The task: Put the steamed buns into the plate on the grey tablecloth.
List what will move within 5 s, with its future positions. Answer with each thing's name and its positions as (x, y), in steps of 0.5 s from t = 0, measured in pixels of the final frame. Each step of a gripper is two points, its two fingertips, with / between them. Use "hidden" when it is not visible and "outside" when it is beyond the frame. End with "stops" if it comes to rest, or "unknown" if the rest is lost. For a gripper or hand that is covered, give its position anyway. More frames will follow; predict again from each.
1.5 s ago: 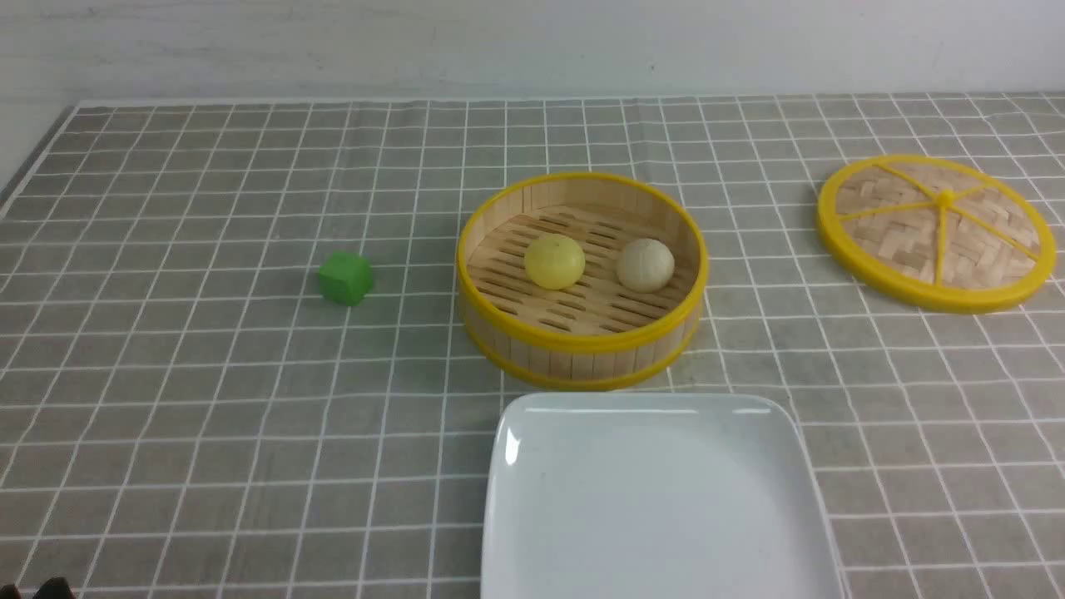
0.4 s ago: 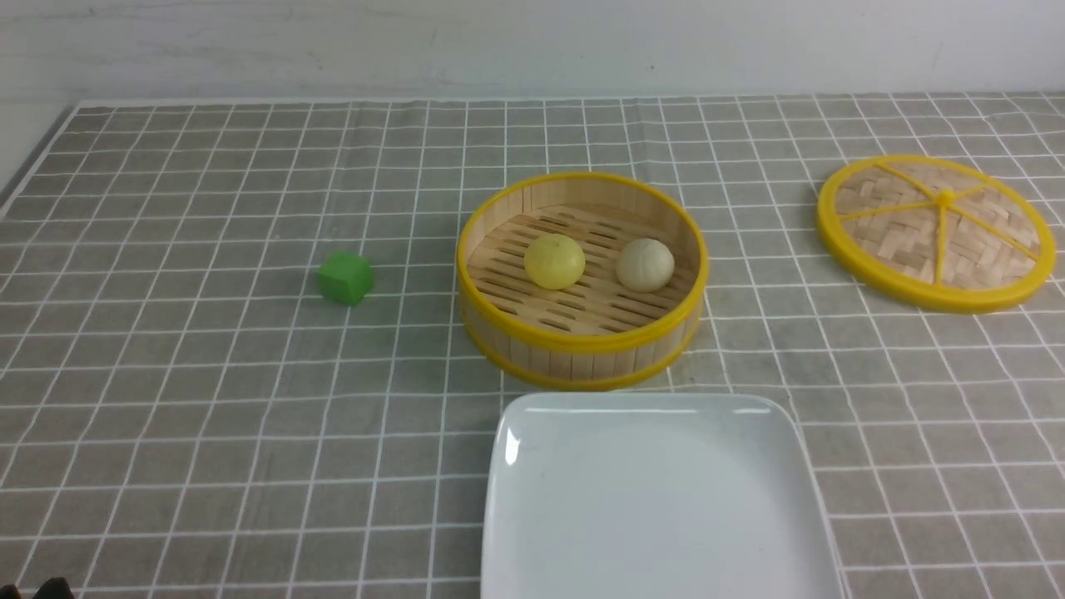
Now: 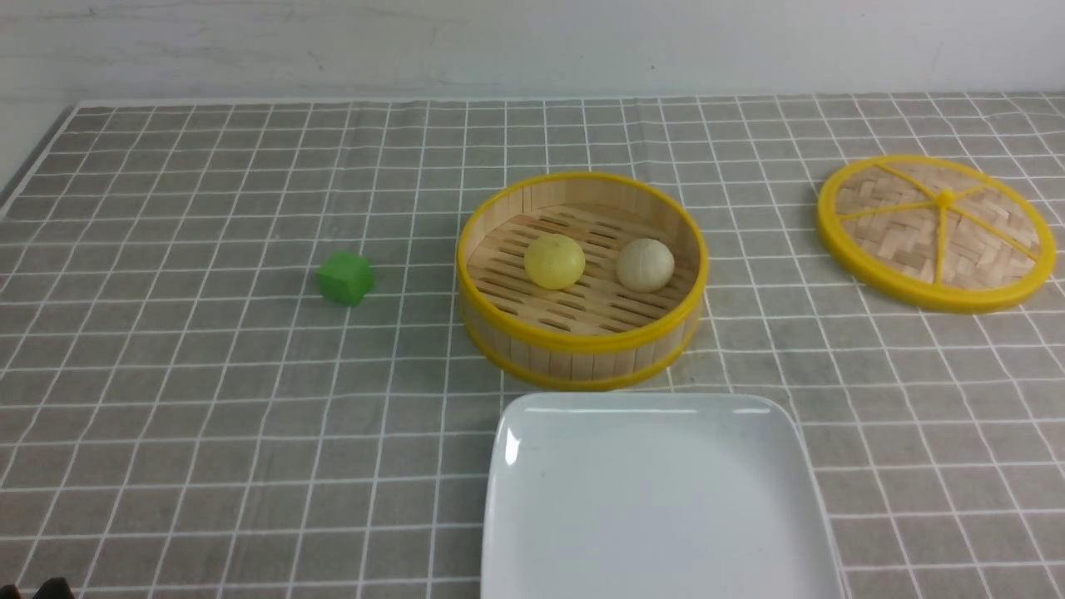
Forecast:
white steamed bun: (644, 265) (644, 265) (644, 265) (644, 265) (644, 265) (647, 266) (653, 199) (707, 205) (736, 511) (726, 539) (721, 534)
robot's left gripper: outside outside/(118, 591) outside/(131, 587) outside/(151, 586) outside outside outside outside outside outside (159, 587)/(164, 585)
robot's right gripper: outside outside outside (868, 398)/(887, 402) (673, 272)/(712, 263) (625, 260)/(676, 242) (651, 222)/(655, 220) (742, 212)/(748, 211) (718, 510)/(738, 500) (736, 479)/(788, 443) (979, 451)/(979, 451)

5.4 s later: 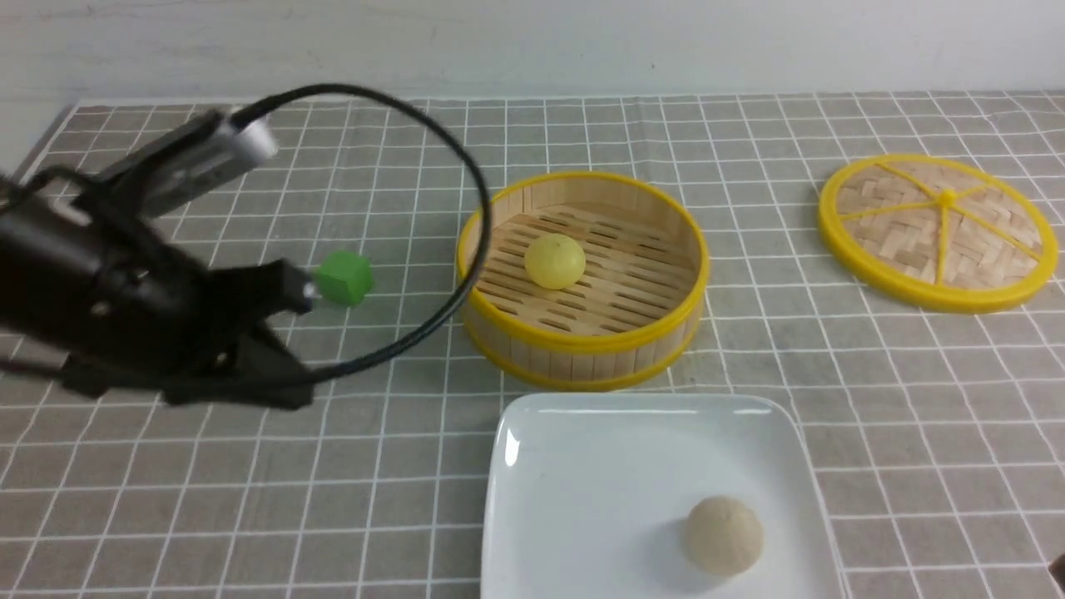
yellow steamed bun: (554, 261) (554, 261) (554, 261) (547, 229) (539, 198) (583, 310) (584, 490) (544, 526) stops
robot's left gripper: (301, 396)/(302, 396) (510, 247)/(526, 241) (521, 240)/(570, 229) (540, 257)/(577, 250) (544, 221)/(546, 221) (559, 357)/(562, 358) (582, 463)/(594, 465) (562, 457)/(621, 468) (579, 400)/(579, 400) (585, 391)/(585, 391) (575, 384)/(576, 384)
robot's right gripper: outside (1063, 567)/outside (1061, 567)/(1063, 565) (1060, 566)/(1063, 564) (1059, 567)/(1063, 563) (1059, 569)/outside outside outside outside outside outside

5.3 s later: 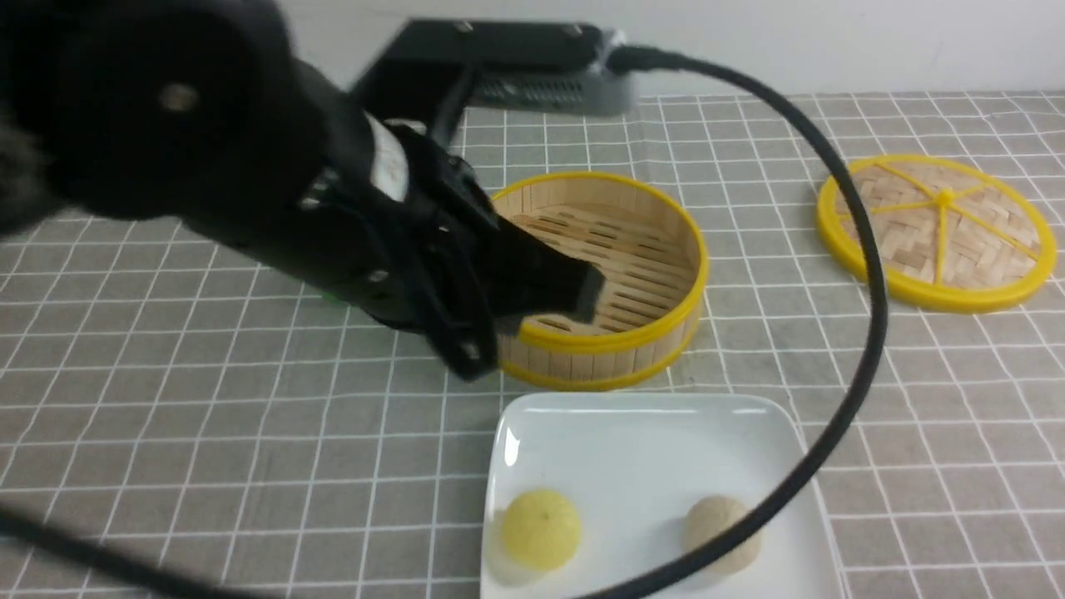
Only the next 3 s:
robot's left gripper: (511, 315)/(512, 315) (39, 312)/(40, 313) (154, 468)/(157, 469) (190, 461)/(196, 463) (53, 579)/(62, 578) outside outside

